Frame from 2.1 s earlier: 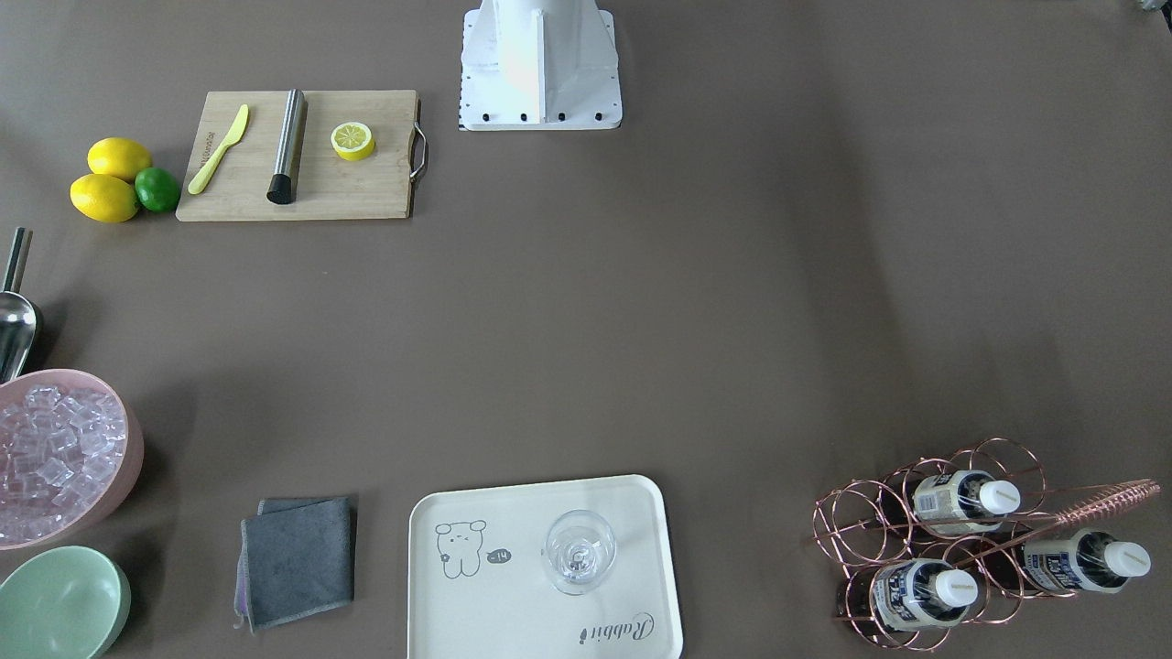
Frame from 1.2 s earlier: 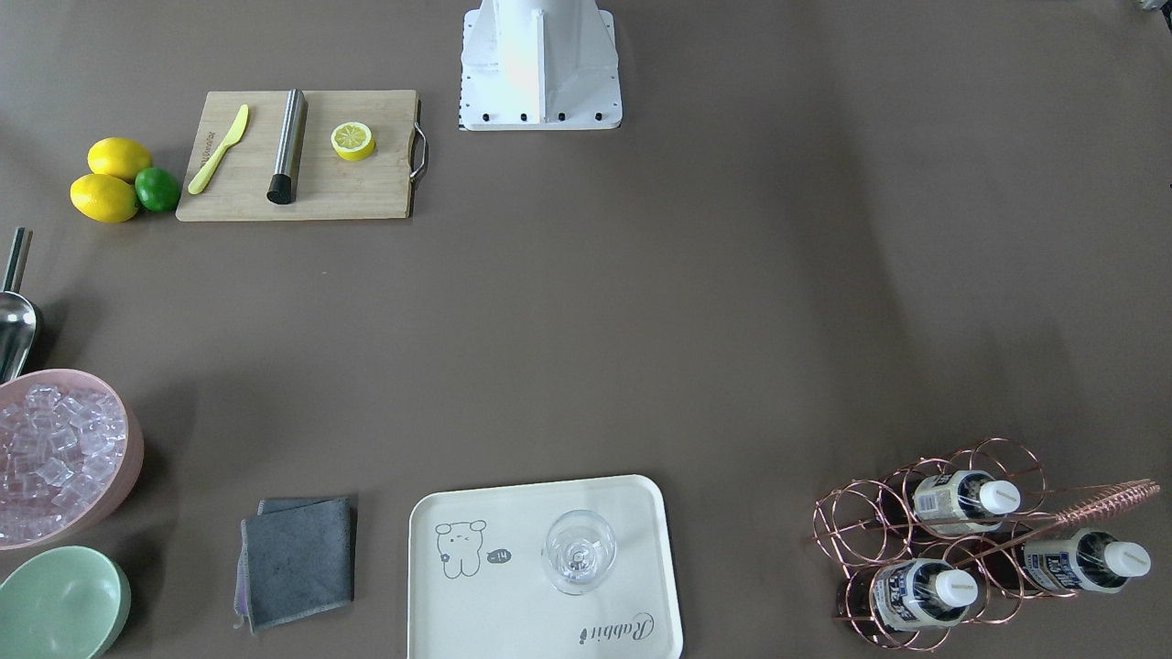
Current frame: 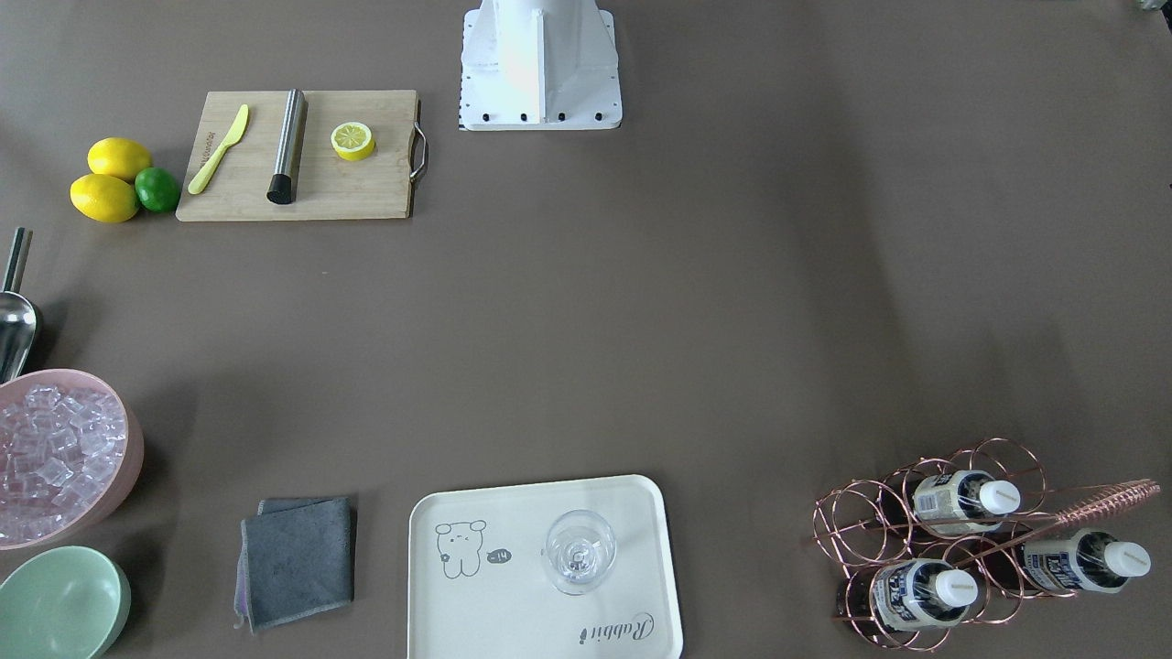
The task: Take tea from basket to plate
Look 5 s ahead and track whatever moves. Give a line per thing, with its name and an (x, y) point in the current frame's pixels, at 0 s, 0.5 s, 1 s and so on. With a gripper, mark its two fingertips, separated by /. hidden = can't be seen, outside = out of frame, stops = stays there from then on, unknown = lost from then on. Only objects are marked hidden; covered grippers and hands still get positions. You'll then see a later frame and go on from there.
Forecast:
robot's left gripper: outside/(1170, 189) outside outside outside outside outside outside outside outside outside outside

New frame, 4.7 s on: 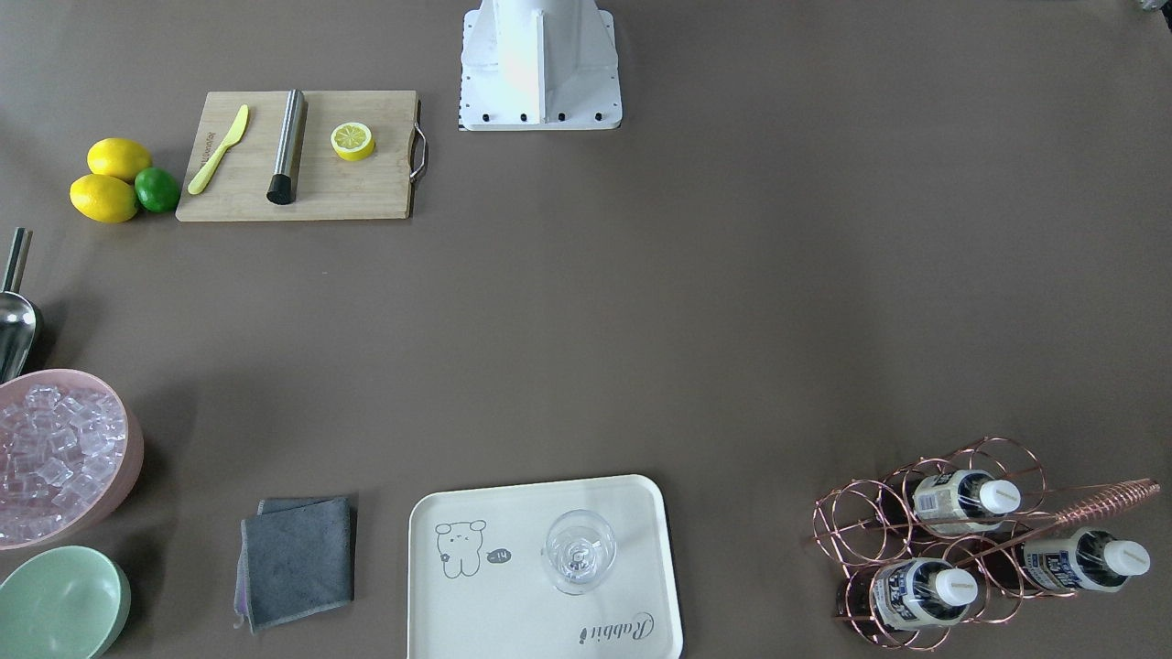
copper wire bottle basket: (956, 542) (956, 542) (956, 542) (956, 542) (956, 542) (960, 517) (964, 492) (954, 451) (909, 372) (835, 310) (718, 270)
white-capped tea bottle: (910, 595) (910, 595) (910, 595) (910, 595) (910, 595) (914, 574) (918, 552) (906, 511) (853, 425) (773, 354) (654, 308)
white-capped tea bottle: (950, 502) (950, 502) (950, 502) (950, 502) (950, 502) (958, 476) (965, 449) (958, 408) (913, 330) (839, 269) (723, 233)
white-capped tea bottle: (1064, 562) (1064, 562) (1064, 562) (1064, 562) (1064, 562) (1071, 541) (1079, 520) (1070, 483) (1020, 405) (938, 343) (810, 303)
robot's left gripper: outside outside/(1151, 376) outside/(1128, 405) outside/(1095, 436) (1145, 554)/(1072, 461) (1118, 531)/(1090, 494) (1148, 510)/(1127, 484) (1148, 382)/(1127, 358) (1105, 255)/(1087, 234) (897, 216)/(890, 196) (709, 180)/(706, 161)

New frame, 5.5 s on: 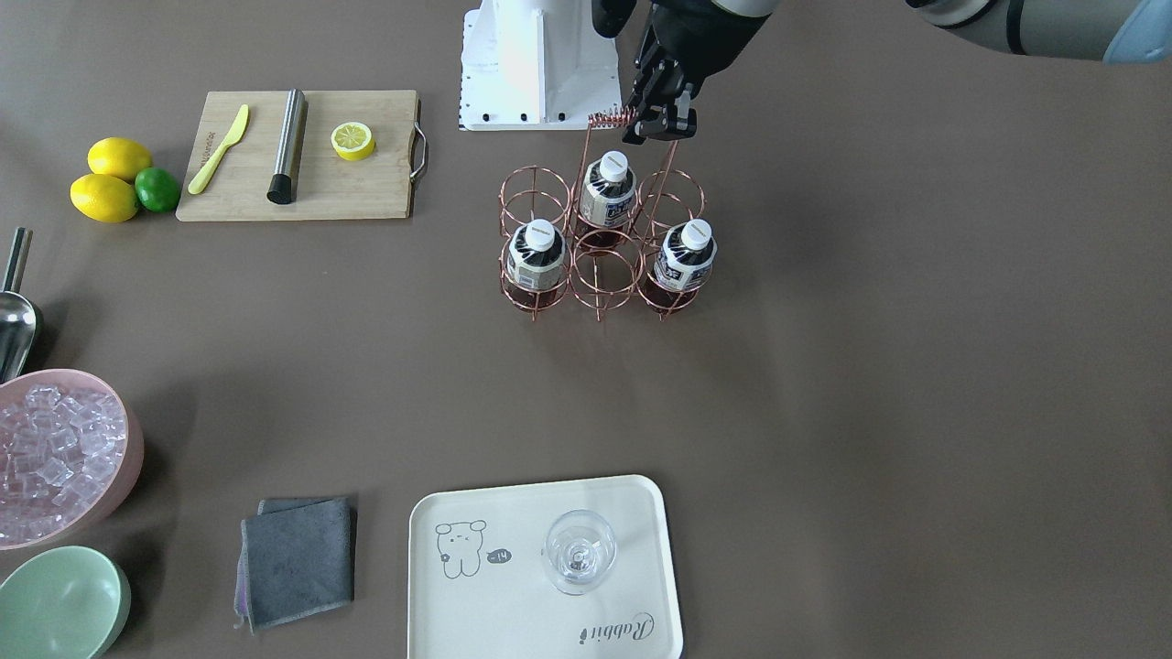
copper wire bottle basket: (601, 231) (582, 235) (564, 240) (551, 243) stops
white-capped tea bottle: (535, 262) (514, 264) (494, 266) (480, 267) (480, 268) (482, 269) (483, 271) (484, 272) (485, 270) stops
white-capped tea bottle: (606, 198) (586, 200) (567, 203) stops
white-capped tea bottle: (681, 264) (661, 266) (640, 268) (626, 269) stops
robot's left gripper: (629, 148)/(627, 130) (586, 146)/(585, 127) (562, 162)/(561, 144) (561, 178)/(560, 160) (566, 180)/(564, 162) (567, 176)/(566, 158) (570, 178)/(569, 160) stops
robot's right gripper: outside outside outside (175, 280)/(94, 267) (384, 274)/(304, 254) (471, 263)/(397, 248) (499, 256)/(435, 243) (517, 257)/(464, 247) (513, 256)/(461, 245) (514, 243)/(462, 232) (498, 227)/(464, 220)

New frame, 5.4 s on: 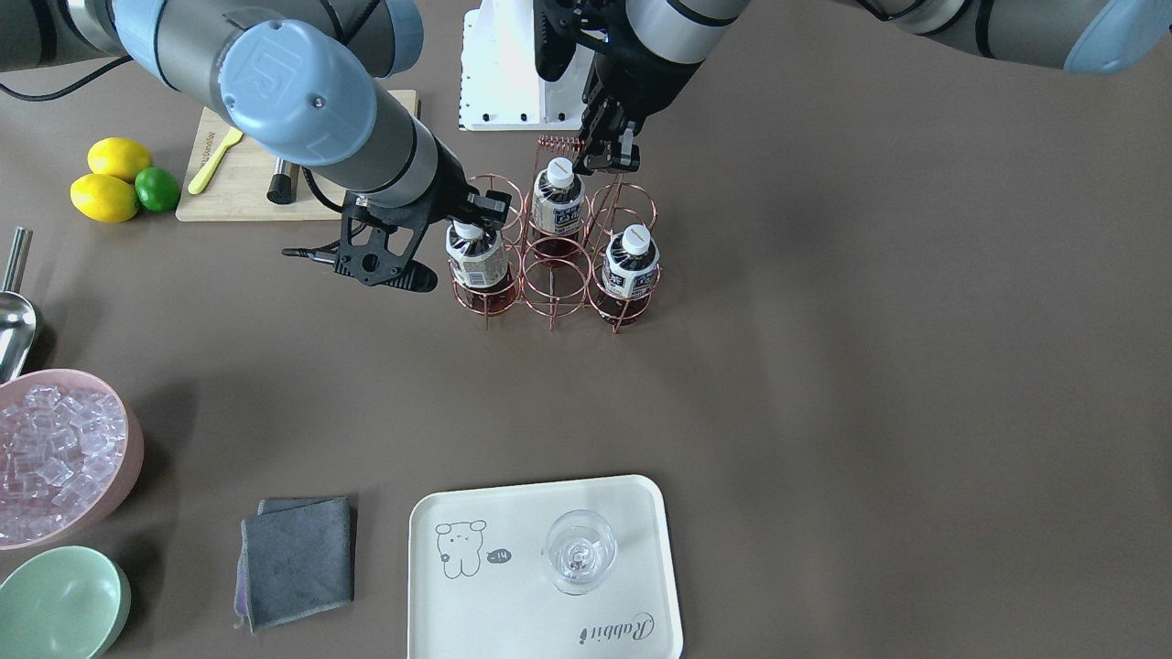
copper wire bottle basket: (555, 243) (555, 243) (555, 243) (555, 243) (556, 242) (614, 253) (746, 279) (878, 305) (946, 339) (993, 376) (1037, 413)
white-capped tea bottle: (478, 260) (456, 308) (434, 357) (416, 423) (401, 503) (403, 546) (427, 542) (452, 539) stops
white-capped tea bottle: (559, 205) (559, 205) (559, 205) (561, 207) (565, 209) (624, 219) (752, 239) (880, 259) (956, 293) (1015, 333) (1069, 372)
white-capped tea bottle: (628, 271) (628, 271) (628, 271) (631, 273) (636, 278) (702, 285) (848, 298) (993, 310) (1063, 356) (1107, 412) (1148, 467)
robot's left gripper: (578, 179)/(577, 162) (583, 183)/(582, 165) (585, 184)/(583, 166) (585, 184)/(583, 166) (587, 177)/(585, 159) (638, 156)/(634, 137) (779, 154)/(770, 134) (1010, 169)/(993, 150) (1144, 212)/(1124, 193) outside outside
robot's right gripper: (484, 222)/(456, 216) (457, 211)/(427, 203) (428, 275)/(395, 266) (388, 400)/(352, 392) (369, 506)/(334, 500) (415, 530)/(379, 529) (455, 514)/(419, 517) (470, 509)/(416, 515) (478, 483)/(379, 498) (345, 411)/(245, 431) (111, 303)/(14, 327)

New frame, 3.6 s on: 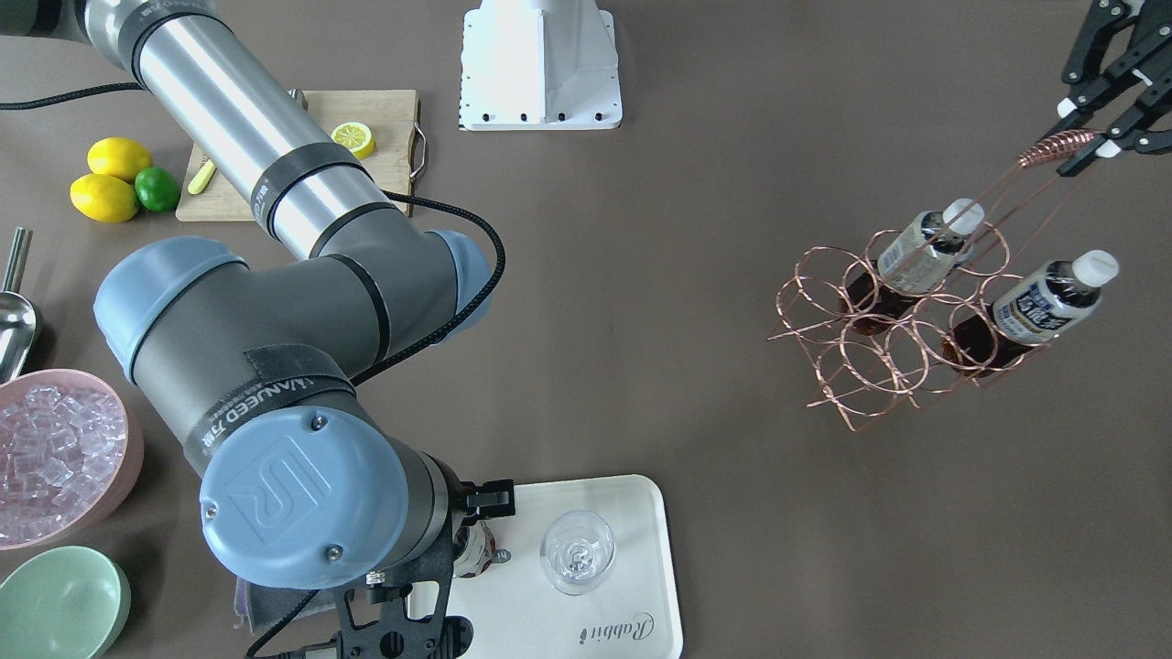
copper wire bottle basket: (910, 311) (957, 348) (1004, 385) (1037, 422) (1038, 459) (1040, 496) (1026, 501) (1011, 503) (1016, 506) stops
white-capped tea bottle: (912, 264) (971, 303) (1029, 343) (1068, 381) (1064, 418) (1061, 454) (1041, 460) (1020, 463) stops
white-capped tea bottle: (1029, 313) (1073, 370) (1118, 426) (1148, 474) (1147, 504) (1146, 533) (1126, 540) (1104, 544) (1112, 545) stops
robot's left gripper: (1058, 176)/(1040, 157) (1158, 226)/(1139, 207) outside outside outside outside outside outside outside stops
robot's right gripper: (481, 508)/(404, 517) (461, 464)/(363, 481) (294, 387)/(195, 407) (51, 284)/outside outside outside outside outside outside outside outside

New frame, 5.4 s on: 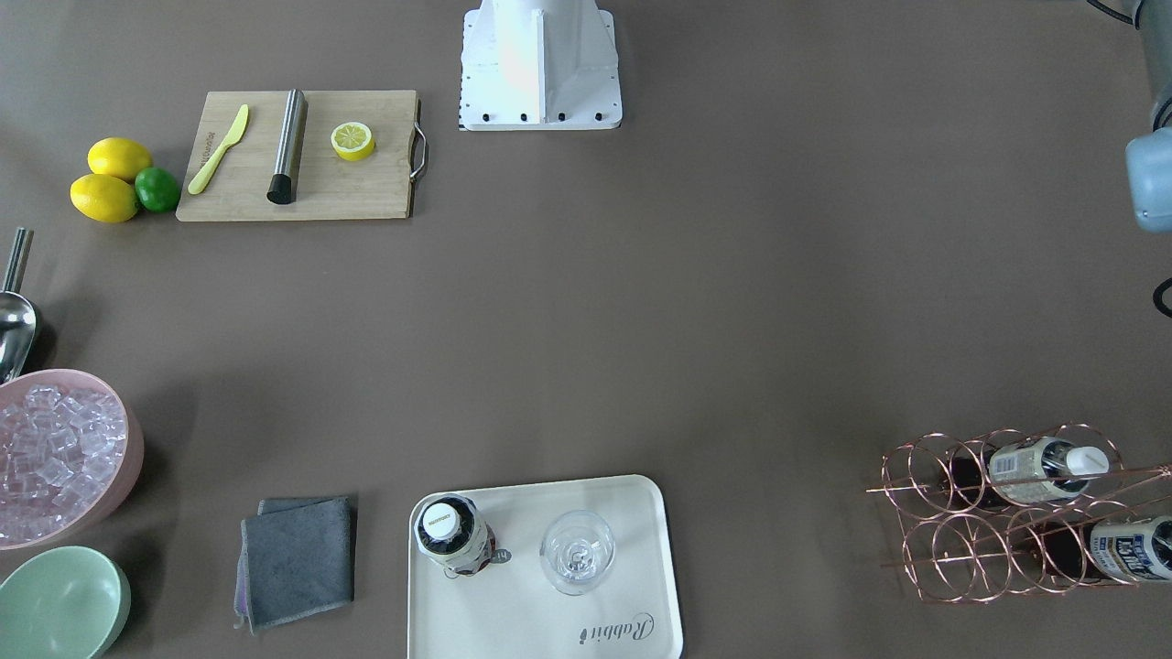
white-capped tea bottle: (1027, 470) (1015, 465) (1003, 459) stops

